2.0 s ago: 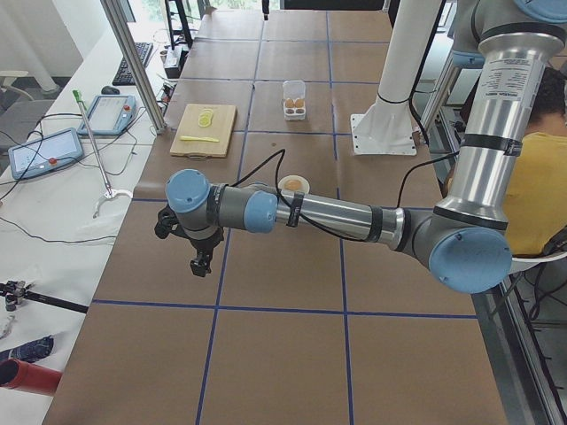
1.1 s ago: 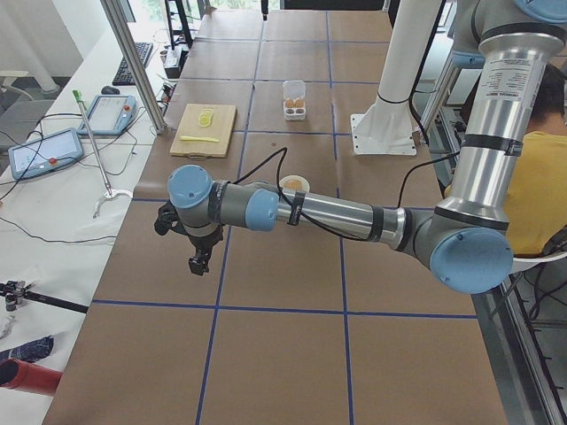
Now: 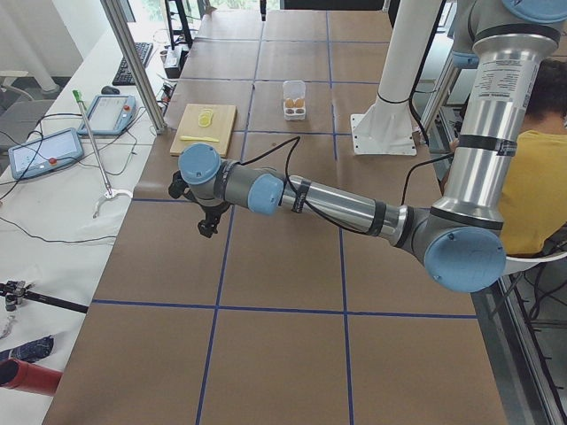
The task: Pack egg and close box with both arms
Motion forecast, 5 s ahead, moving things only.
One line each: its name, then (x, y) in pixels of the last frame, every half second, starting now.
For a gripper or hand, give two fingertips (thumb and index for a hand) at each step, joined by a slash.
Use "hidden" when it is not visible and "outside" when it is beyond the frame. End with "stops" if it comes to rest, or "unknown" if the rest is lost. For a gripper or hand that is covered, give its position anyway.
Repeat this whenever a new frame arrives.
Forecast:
person's hand: (454, 147)/(450, 143) outside (501, 127)/(496, 114) (503, 125)/(497, 112) (503, 124)/(498, 112) (503, 124)/(498, 112) (505, 125)/(505, 113) (506, 126)/(512, 114) (507, 127)/(515, 115) stops
robot's left gripper: (213, 233)/(229, 207) (250, 192)/(258, 168) (289, 177)/(287, 155) (305, 174)/(299, 155) (307, 179)/(301, 161) (308, 189)/(303, 173) (308, 188)/(302, 174) (306, 189)/(302, 176) (305, 193)/(300, 180) stops

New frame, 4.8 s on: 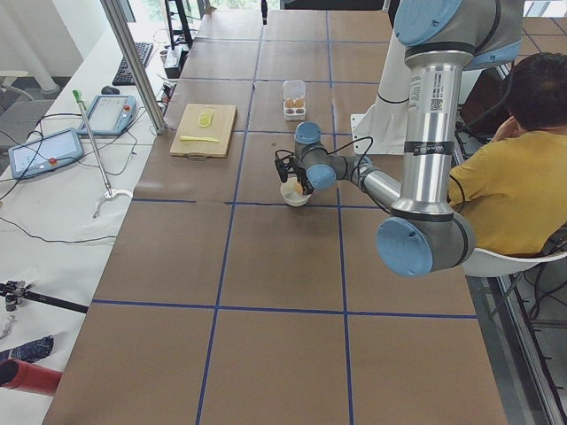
brown egg: (299, 188) (300, 188) (300, 188) (300, 188) (299, 187) (293, 185) (288, 182) hidden hidden hidden hidden
robot's left gripper: (305, 195)/(300, 182) (305, 195)/(300, 183) (304, 196)/(299, 184) (304, 196)/(299, 185) (304, 196)/(299, 186) (303, 195)/(299, 184) (290, 193)/(287, 182) (281, 171)/(278, 160) (286, 132)/(284, 122) (297, 117)/(296, 108) (300, 112)/(299, 102)

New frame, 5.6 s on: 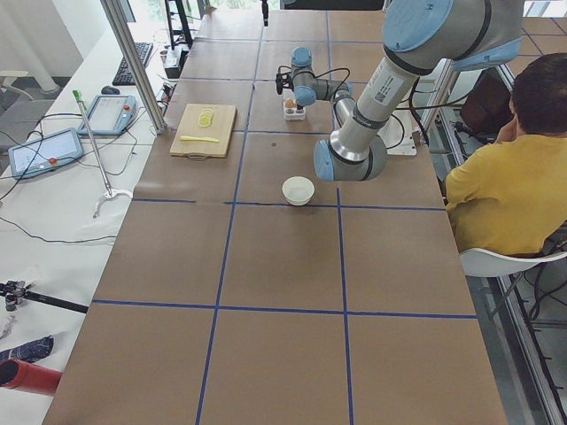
robot's left gripper: (300, 109)/(299, 99) (299, 110)/(299, 96) (287, 109)/(287, 95) (268, 120)/(270, 105) (245, 138)/(251, 123) (238, 147)/(245, 132) (229, 148)/(237, 133) (209, 169)/(221, 153) (173, 219)/(193, 199) (160, 250)/(182, 225) (164, 247)/(184, 221)
robot's right gripper: (267, 30)/(266, 26) (267, 31)/(266, 26) (266, 38)/(266, 33) (268, 59)/(270, 54) (282, 79)/(284, 74) (294, 97)/(296, 92) (288, 94)/(292, 89) (267, 68)/(272, 63) (247, 36)/(251, 30) (247, 18)/(250, 13) (246, 13)/(249, 6)

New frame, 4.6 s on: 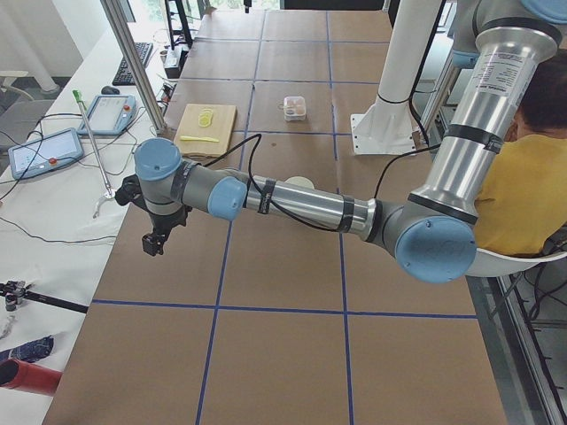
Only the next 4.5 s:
robot's left gripper: (161, 251)/(182, 226) (166, 248)/(185, 221) (186, 256)/(203, 229) (193, 268)/(211, 241) (193, 267)/(212, 240) (196, 263)/(214, 237) (193, 258)/(209, 231) (199, 264)/(213, 236) (205, 269)/(216, 240) (208, 279)/(217, 250)
robot's right gripper: (248, 18)/(250, 12) (245, 9)/(248, 3) outside (251, 1)/outside (255, 4)/outside (256, 7)/(257, 0) (256, 9)/(257, 3) stops

